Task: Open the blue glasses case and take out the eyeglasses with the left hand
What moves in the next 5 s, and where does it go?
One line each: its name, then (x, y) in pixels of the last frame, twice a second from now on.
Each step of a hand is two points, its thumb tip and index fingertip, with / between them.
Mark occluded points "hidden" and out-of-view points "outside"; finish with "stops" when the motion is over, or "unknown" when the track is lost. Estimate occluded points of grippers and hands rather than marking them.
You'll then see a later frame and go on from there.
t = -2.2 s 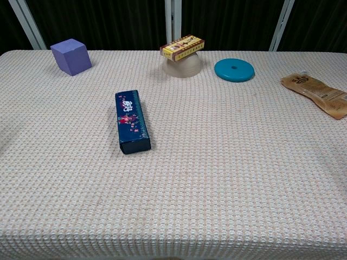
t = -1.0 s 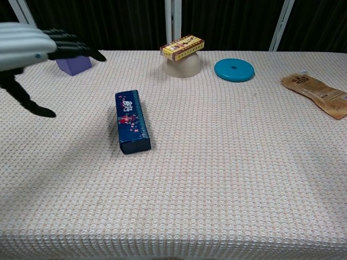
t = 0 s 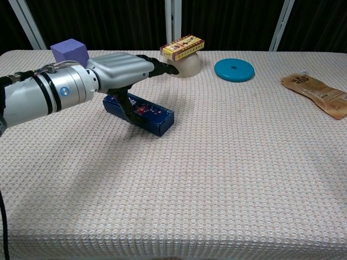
blue glasses case: (139, 113) (139, 111) (139, 111) (139, 110) (136, 108) (135, 104) (138, 104) (138, 104) (139, 106) (133, 109) (102, 117)
black wire-frame eyeglasses: hidden hidden hidden hidden hidden (135, 109) (135, 109) (135, 109) (133, 110) (123, 111) (91, 113)
left robot hand: (144, 123)/(178, 73) (130, 115)/(154, 86) (129, 111)/(147, 94) (130, 109)/(142, 98) (130, 99)/(138, 95) (133, 81)/(135, 82) (133, 79)/(137, 74) (142, 106)/(153, 95) (139, 119)/(147, 109) (123, 125)/(126, 118) (77, 114)/(76, 110)

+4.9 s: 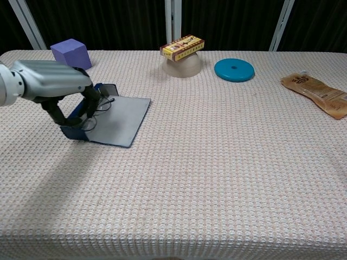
blue glasses case: (106, 116) (84, 121) (85, 125) (87, 132) (87, 134) (87, 134) (87, 134) (90, 129) (107, 110) (122, 97) (132, 100)
black wire-frame eyeglasses: (95, 114) (73, 110) (79, 113) (90, 117) (94, 118) (94, 118) (94, 117) (95, 112) (107, 94) (116, 101) (119, 121)
left robot hand: (81, 121)/(80, 115) (60, 88)/(59, 87) (86, 91)/(89, 88) (107, 102)/(110, 100) (106, 104)/(110, 100) (102, 110)/(105, 103) (101, 111)/(103, 106) (102, 106)/(103, 102) (114, 84)/(112, 81) (129, 74)/(127, 70) (137, 83)/(140, 71)

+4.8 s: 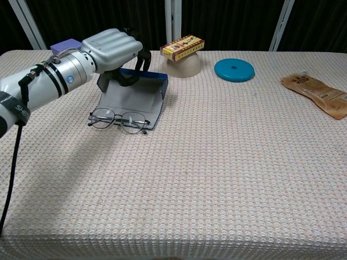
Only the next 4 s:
black wire-frame eyeglasses: (119, 121) (119, 121) (119, 121) (119, 121) (118, 123) (123, 123) (101, 117) (68, 143) (86, 160)
left robot hand: (138, 78)/(136, 73) (135, 90)/(147, 68) (122, 112)/(132, 97) (116, 125)/(123, 116) (118, 122)/(120, 119) (123, 120)/(124, 119) (97, 116)/(100, 113) (60, 137)/(66, 123) (63, 139)/(80, 79)

